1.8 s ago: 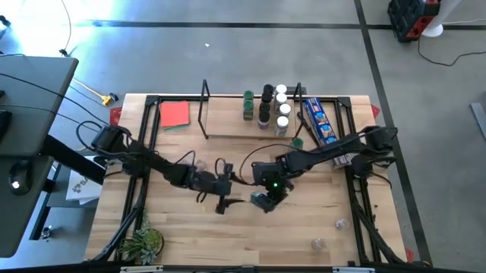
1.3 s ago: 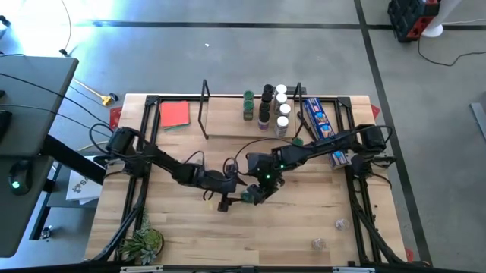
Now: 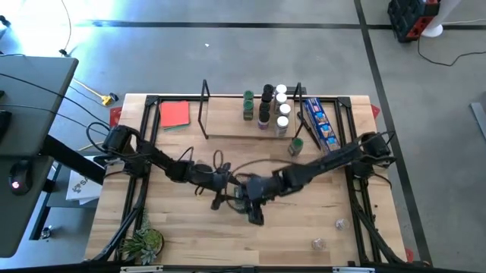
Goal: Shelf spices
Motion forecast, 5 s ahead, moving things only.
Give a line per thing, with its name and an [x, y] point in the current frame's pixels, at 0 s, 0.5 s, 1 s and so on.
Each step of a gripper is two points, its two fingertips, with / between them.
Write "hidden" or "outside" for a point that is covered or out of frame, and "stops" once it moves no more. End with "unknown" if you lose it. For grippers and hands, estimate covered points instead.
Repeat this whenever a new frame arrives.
green-capped spice jar: [239, 196] [240, 195] [242, 175] [242, 170] [241, 172] [240, 174] [254, 184] [251, 184] [248, 191] stops
robot's left gripper: [243, 187]/[240, 199] [242, 180]/[241, 185] [238, 161]/[239, 164] [235, 163]/[236, 166] [235, 165]/[236, 168] [237, 167]/[238, 170] [233, 170]/[234, 173] [242, 174]/[243, 176] stops
robot's right gripper: [240, 213]/[239, 201] [243, 220]/[241, 207] [247, 191]/[253, 182] [247, 184]/[254, 175] [248, 181]/[254, 173] [245, 187]/[250, 181] [253, 187]/[258, 183] [248, 187]/[254, 184] [244, 187]/[249, 184] [253, 202]/[256, 196] [256, 209]/[263, 198]

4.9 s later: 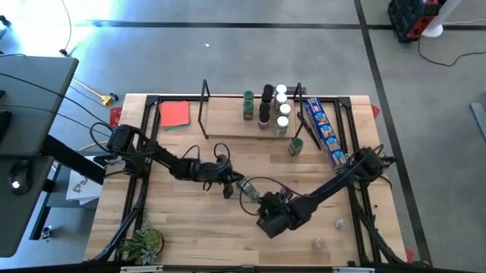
green-capped spice jar: [249, 190] [252, 188] [256, 186] [258, 184] [260, 182] [259, 179] [258, 179] [255, 179] [249, 180] [242, 182] [240, 188]
robot's left gripper: [241, 177]/[241, 178] [241, 177]/[241, 178] [239, 177]/[239, 177] [225, 168]/[226, 168] [234, 176]/[234, 177] [242, 181]/[242, 181] [245, 174]/[245, 175] [245, 178]/[245, 179] [241, 176]/[242, 177] [242, 176]/[242, 177] [237, 170]/[237, 171]
robot's right gripper: [259, 208]/[266, 199] [250, 199]/[259, 188] [256, 194]/[261, 188] [258, 193]/[265, 189] [260, 192]/[268, 188] [258, 188]/[265, 184] [257, 189]/[264, 185] [254, 188]/[261, 184] [251, 187]/[257, 182] [246, 186]/[254, 180] [246, 189]/[254, 179]

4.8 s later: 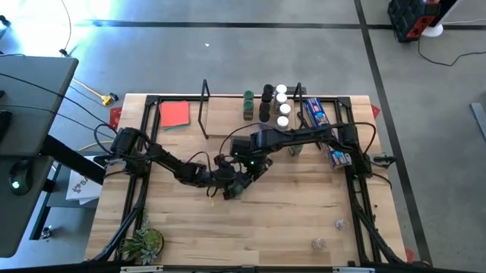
green-capped spice jar: [239, 187] [240, 190] [242, 187] [242, 187] [241, 187] [241, 198] [242, 202] [242, 200] [241, 196] [237, 192] [236, 192]
robot's left gripper: [240, 174]/[240, 174] [231, 166]/[231, 167] [224, 193]/[224, 193] [229, 185]/[229, 186] [226, 195]/[226, 195] [229, 185]/[230, 185] [222, 205]/[222, 206] [229, 204]/[229, 205] [230, 200]/[230, 201] [232, 196]/[232, 197] [227, 195]/[227, 196]
robot's right gripper: [244, 188]/[253, 181] [257, 189]/[259, 175] [256, 197]/[257, 183] [251, 204]/[252, 189] [256, 184]/[256, 171] [255, 204]/[255, 190] [253, 210]/[255, 196] [251, 208]/[252, 194] [249, 206]/[251, 191] [238, 202]/[239, 186] [233, 201]/[235, 186]

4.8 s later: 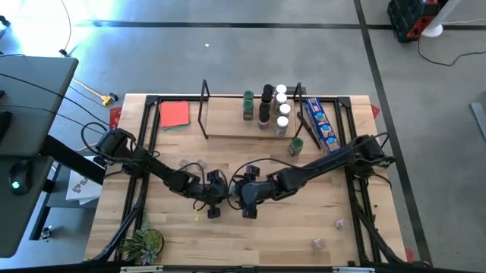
green-capped spice jar: [235, 192] [237, 191] [238, 190] [242, 193] [248, 197] [249, 197] [247, 189] hidden [246, 123] stops
robot's left gripper: [229, 195]/[229, 196] [218, 193]/[218, 194] [234, 195]/[234, 195] [235, 191]/[235, 192] [236, 198]/[236, 198] [236, 198]/[236, 198] [235, 195]/[235, 195] [215, 188]/[215, 189] [210, 185]/[210, 185] stops
robot's right gripper: [236, 202]/[237, 187] [234, 198]/[235, 182] [244, 198]/[246, 183] [246, 196]/[249, 180] [245, 201]/[252, 187] [245, 202]/[251, 189] [241, 194]/[246, 186] [234, 142]/[233, 132] [241, 126]/[240, 117] [241, 127]/[241, 119] [242, 126]/[242, 115]

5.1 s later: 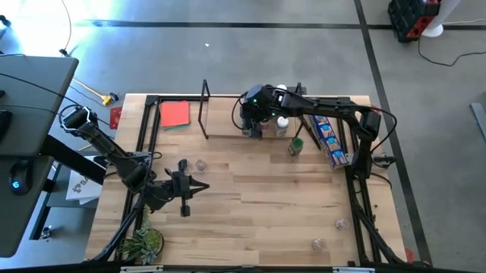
green-capped spice jar: [295, 147] [295, 147] [295, 147] [295, 147] [295, 147] [295, 147] [295, 147] [295, 147] [293, 148] [291, 148] [282, 143]
robot's right gripper: [242, 125]/[242, 114] [239, 129]/[238, 117] [243, 140]/[243, 139] [244, 130]/[244, 130] [245, 126]/[245, 126] [243, 140]/[243, 140] [298, 154]/[299, 151] [310, 156]/[311, 146] [296, 180]/[294, 170] [297, 164]/[298, 153] [275, 172]/[274, 161]

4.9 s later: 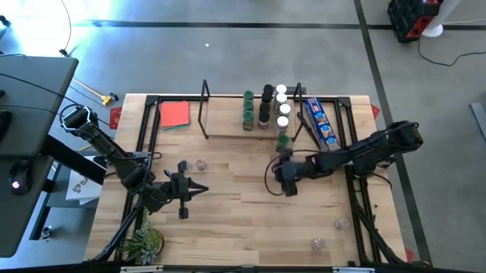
green-capped spice jar: [283, 144] [281, 137] [280, 133] [276, 142] [267, 158] [259, 167] [255, 168] [253, 167] hidden hidden hidden
robot's left gripper: [209, 188]/[209, 189] [209, 190]/[209, 190] [208, 190]/[208, 191] [209, 191]/[209, 192] [209, 192]/[209, 193] [210, 191]/[210, 192] [210, 192]/[210, 193] [211, 194]/[211, 195] [216, 192]/[216, 193] [217, 183]/[217, 184] [217, 180]/[217, 181]
robot's right gripper: [274, 178]/[273, 167] [273, 143]/[278, 134] [279, 142]/[286, 132] [278, 149]/[285, 140] [266, 164]/[268, 153] [266, 175]/[266, 163] [260, 191]/[257, 179] [250, 171]/[248, 157] [259, 176]/[252, 161] stops

